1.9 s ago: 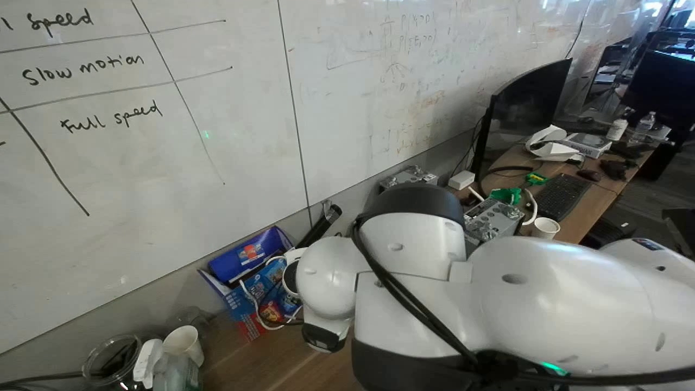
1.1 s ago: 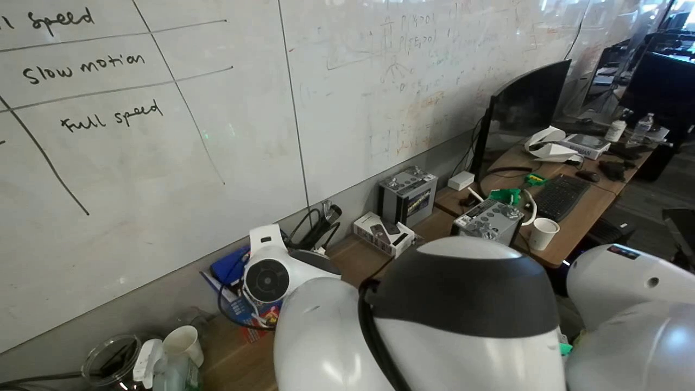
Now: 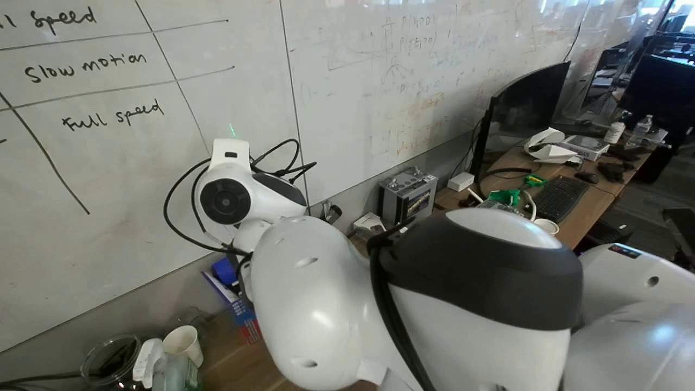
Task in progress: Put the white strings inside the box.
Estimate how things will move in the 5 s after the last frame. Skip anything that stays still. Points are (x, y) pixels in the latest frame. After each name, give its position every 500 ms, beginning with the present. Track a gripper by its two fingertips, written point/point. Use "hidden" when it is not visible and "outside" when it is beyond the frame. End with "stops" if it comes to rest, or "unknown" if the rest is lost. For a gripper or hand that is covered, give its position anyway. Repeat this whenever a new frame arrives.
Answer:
white string: hidden hidden hidden hidden hidden (237, 226) (236, 224) (233, 219) (231, 215) (230, 208) (232, 197)
gripper: (232, 170)/(232, 171) (219, 142)/(218, 142) (203, 125)/(203, 125) (201, 116)/(200, 116) (202, 113)/(202, 113) (206, 116)/(206, 116) (214, 124)/(214, 124) (222, 134)/(222, 134) (231, 148)/(230, 148) (236, 149)/(236, 149) (238, 139)/(237, 139)

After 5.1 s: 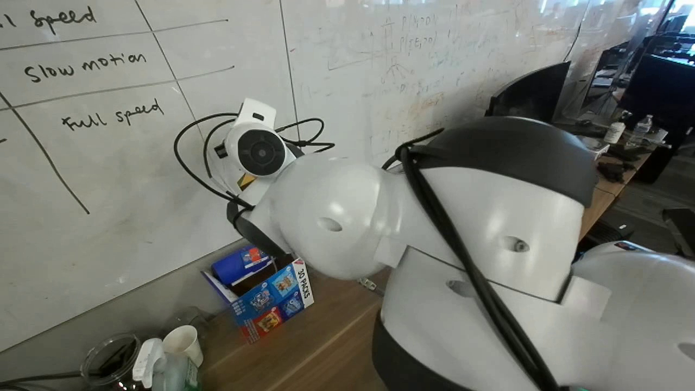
white string: (232, 195) (235, 198) (241, 209) (263, 243) (268, 260) (274, 290) stops
gripper: (238, 139)/(238, 139) (244, 153)/(244, 154) (257, 154)/(241, 165) (273, 159)/(246, 179) (277, 184)/(250, 207) (271, 212)/(245, 234) (285, 213)/(262, 233) (300, 233)/(276, 253) (315, 280)/(290, 303) (312, 303)/(288, 326) (292, 307)/(267, 330)

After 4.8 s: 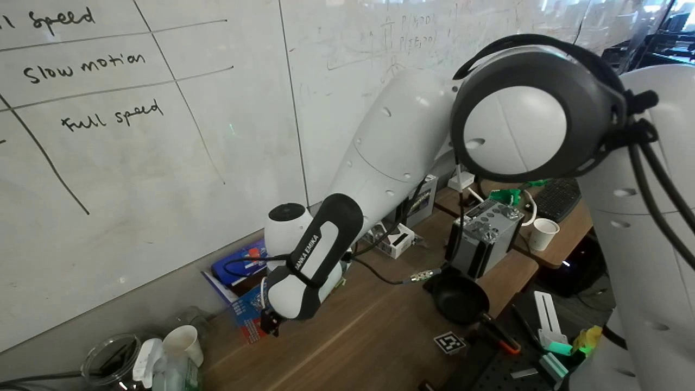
gripper: (301, 309)/(277, 332) (282, 302)/(257, 323) (283, 297)/(261, 318) (281, 293)/(259, 315) (281, 292)/(261, 312) (275, 298)/(267, 306) (270, 301)/(269, 302) (251, 289)/(249, 290) (232, 268)/(231, 269) (239, 262)/(238, 263) (252, 259)/(240, 267)

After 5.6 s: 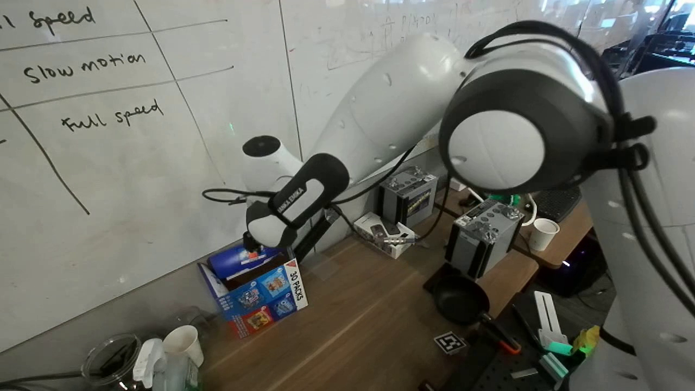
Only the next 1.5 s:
gripper: (281, 229)/(260, 250) (332, 199)/(312, 223) (392, 180)/(374, 202) (448, 168)/(433, 188)

